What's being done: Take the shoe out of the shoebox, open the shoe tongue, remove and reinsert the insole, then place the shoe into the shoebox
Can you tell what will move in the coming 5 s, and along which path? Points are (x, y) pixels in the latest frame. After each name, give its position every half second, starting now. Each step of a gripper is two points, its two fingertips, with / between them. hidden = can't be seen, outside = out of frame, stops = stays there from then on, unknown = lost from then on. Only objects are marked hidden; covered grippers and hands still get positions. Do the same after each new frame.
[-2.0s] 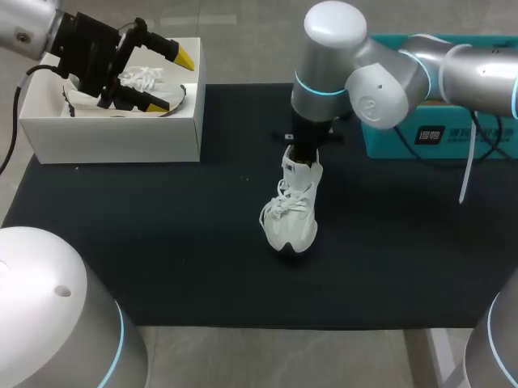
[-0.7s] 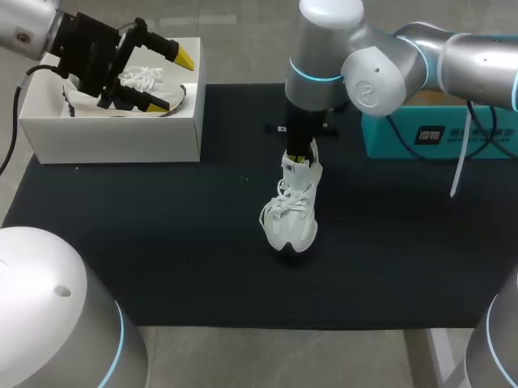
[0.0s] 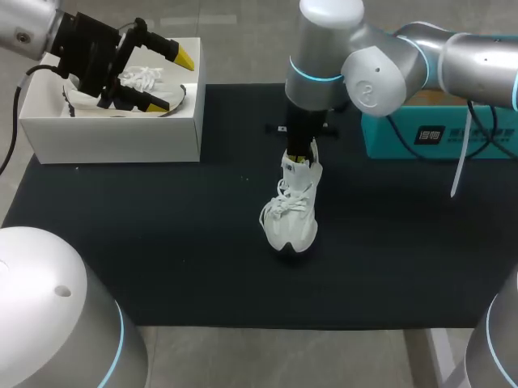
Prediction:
robot's right gripper: (294, 162)/(294, 162) (294, 162)/(294, 162) (294, 162)/(294, 162) (294, 162)/(294, 162) (302, 164)/(302, 164) (301, 174)/(302, 174) (293, 171)/(310, 172) (280, 170)/(317, 172) (279, 166)/(317, 168) (272, 166)/(312, 169) (289, 176)/(301, 178)

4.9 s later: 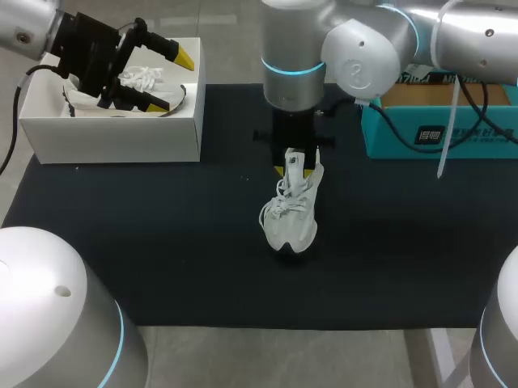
robot's right gripper: (284, 176)/(303, 178) (296, 172)/(296, 172) (305, 176)/(305, 176) (296, 175)/(296, 175) (296, 168)/(296, 168) (290, 160)/(290, 160) (309, 140)/(309, 140) (310, 134)/(312, 128) (309, 140)/(314, 113) (311, 148)/(315, 124) (307, 152)/(310, 136)

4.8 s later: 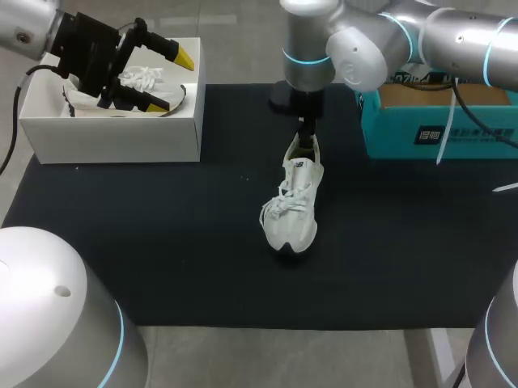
white sneaker: (294, 196) (295, 181) (297, 166) (299, 151) (309, 119) (337, 88) (376, 76) (392, 69) (468, 63) (479, 60) (486, 58)
robot's right gripper: (309, 151)/(313, 130) (304, 145)/(305, 140) (297, 119)/(298, 115) (298, 106)/(298, 102) (305, 72)/(305, 68) (319, 36)/(319, 32) (353, 26)/(353, 22) (375, 21)/(374, 17) (442, 14)/(441, 10) (466, 18)/(465, 15) (482, 15)/(481, 11)

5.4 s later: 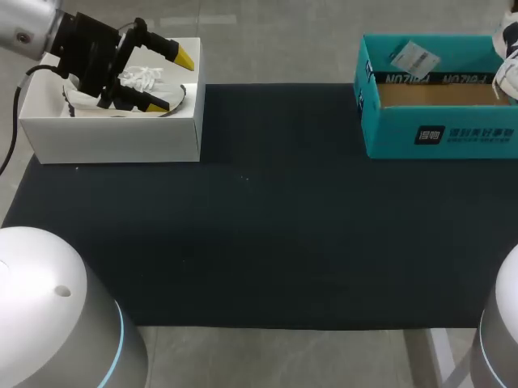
white sneaker: (515, 58) (511, 58) (497, 36) (483, 26) (477, 40) (471, 53) (466, 68) (461, 84) (458, 98) (457, 109) (456, 118)
robot's right gripper: outside outside outside outside outside outside outside outside outside outside (516, 122)/outside

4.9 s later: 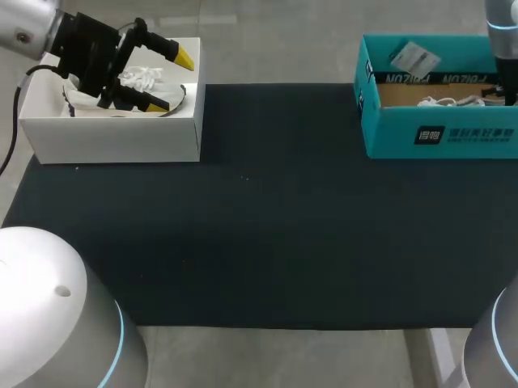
robot's left gripper: (192, 70)/(171, 107) (192, 70)/(171, 107) (192, 70)/(171, 107) (192, 70)/(171, 107) (187, 78)/(165, 111) (141, 59)/(112, 77) (125, 50)/(89, 63) (123, 52)/(85, 62) (94, 58)/(56, 62) (79, 61)/(42, 62) (75, 70)/(43, 70)
robot's right gripper: (516, 120)/outside (504, 112)/outside (485, 89)/outside (486, 74)/outside (492, 69)/outside stops

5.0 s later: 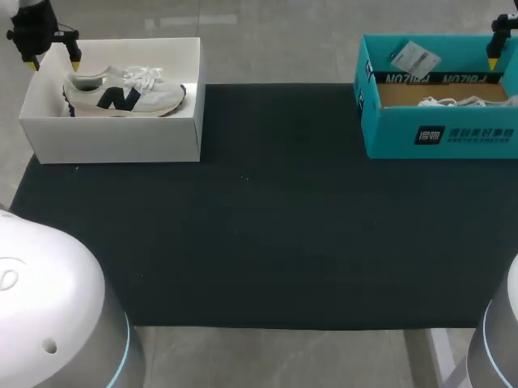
white sneaker: (123, 95) (123, 95) (123, 95) (123, 94) (119, 83) (116, 71) (111, 57) (96, 28) (86, 2) (104, 3) (120, 4)
robot's left gripper: (75, 69)/(41, 70) (73, 75)/(60, 75) (73, 81)/(60, 80) (76, 90)/(64, 91) (71, 95)/(68, 95) (66, 84)/(63, 84) (58, 60)/(55, 60) (40, 23)/(36, 23) outside outside outside

